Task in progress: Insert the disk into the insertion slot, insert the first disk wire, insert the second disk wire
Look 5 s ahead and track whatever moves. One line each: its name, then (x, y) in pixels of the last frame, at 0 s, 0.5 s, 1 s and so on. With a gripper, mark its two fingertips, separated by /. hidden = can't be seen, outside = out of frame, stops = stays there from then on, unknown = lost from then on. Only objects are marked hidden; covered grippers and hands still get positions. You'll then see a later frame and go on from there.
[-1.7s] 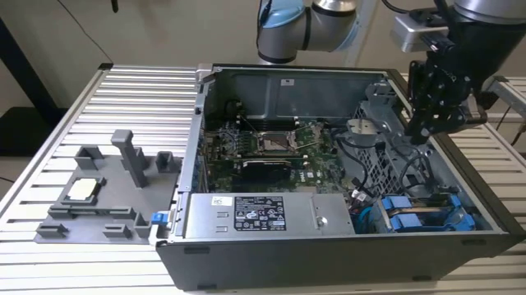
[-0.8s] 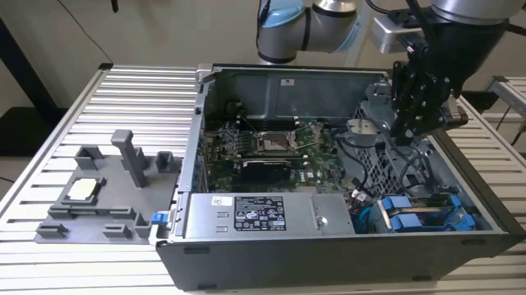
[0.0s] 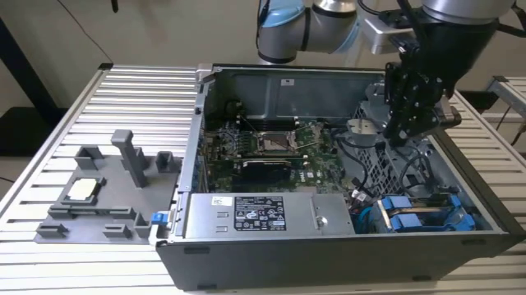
gripper: (391, 136)/(397, 144) (384, 138)/(389, 146) (377, 141)/(382, 149) (376, 142)/(382, 150) (376, 142)/(382, 150) (378, 144)/(380, 147) (378, 144)/(380, 147) (378, 144)/(380, 147) (378, 144)/(380, 147) (382, 147)/(384, 149) (388, 152)/(390, 155)

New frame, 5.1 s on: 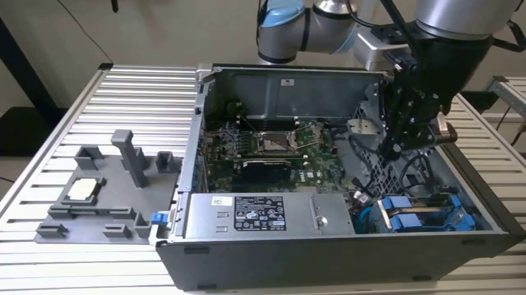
black disk cable: (367, 150) (372, 153) (378, 157) (384, 159) (389, 161) stops
gripper: (389, 154)/(392, 157) (396, 161)/(398, 164) (404, 167)/(407, 171) (413, 173)/(416, 177) (422, 180)/(425, 183) (428, 185)/(431, 188) (427, 184)/(430, 188) (422, 175)/(424, 179) (418, 168)/(420, 172) (420, 169)/(422, 173) (423, 174)/(425, 178)

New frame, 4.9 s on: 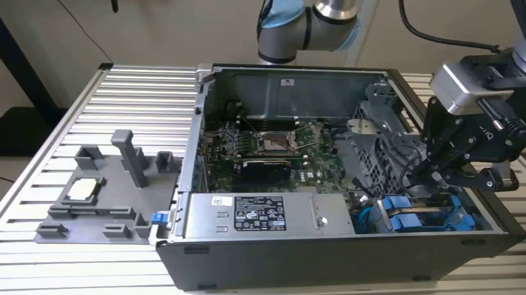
gripper: (422, 173)/(424, 177) (424, 180)/(427, 184) (424, 184)/(426, 188) (428, 184)/(430, 188) (428, 186)/(430, 190) (427, 188)/(429, 191) (427, 188)/(429, 192) (427, 189)/(429, 193) stops

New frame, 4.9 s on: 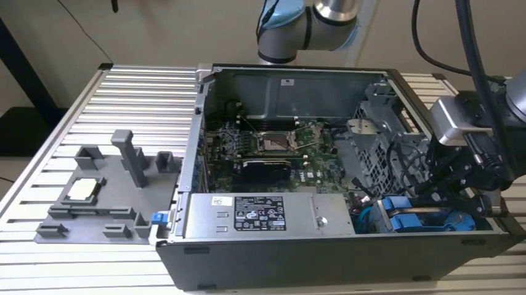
black disk cable: (398, 166) (392, 163) (385, 159) (379, 155) (373, 152) stops
gripper: (425, 192)/(427, 196) (424, 190)/(427, 197) (429, 183)/(433, 192) (431, 181)/(435, 190) (434, 176)/(439, 185) (437, 169)/(442, 178) (427, 166)/(432, 175) (413, 159)/(417, 168) (404, 152)/(407, 160) (402, 149)/(406, 157) (400, 149)/(404, 157)

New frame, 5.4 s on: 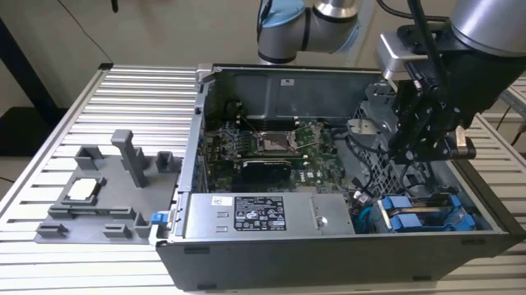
black disk cable: (372, 151) (372, 151) (372, 151) (372, 151) (372, 151) (372, 151) (375, 152) (378, 154) (382, 156) (386, 158) (389, 159)
gripper: (397, 147)/(402, 159) (393, 148)/(399, 161) (388, 147)/(394, 160) (387, 148)/(394, 160) (386, 150)/(391, 159) (386, 151)/(390, 158) (388, 154)/(390, 157) (396, 162)/(398, 165) (403, 168)/(405, 172) (409, 173)/(411, 176) (414, 177)/(417, 180)

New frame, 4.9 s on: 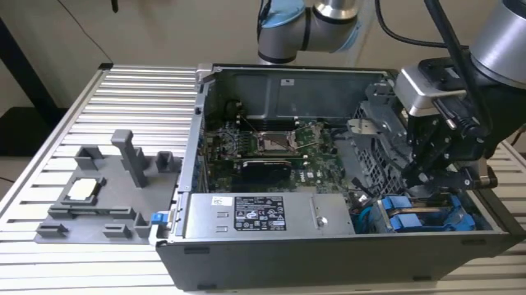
black disk cable: (388, 159) (391, 161) (393, 163) (394, 163) stops
gripper: (413, 176)/(415, 180) (420, 180)/(422, 184) (425, 183)/(427, 187) (425, 185)/(427, 188) (425, 186)/(427, 189) (424, 188)/(426, 191) (424, 189)/(426, 192) (423, 190)/(425, 194) (423, 192)/(424, 195) stops

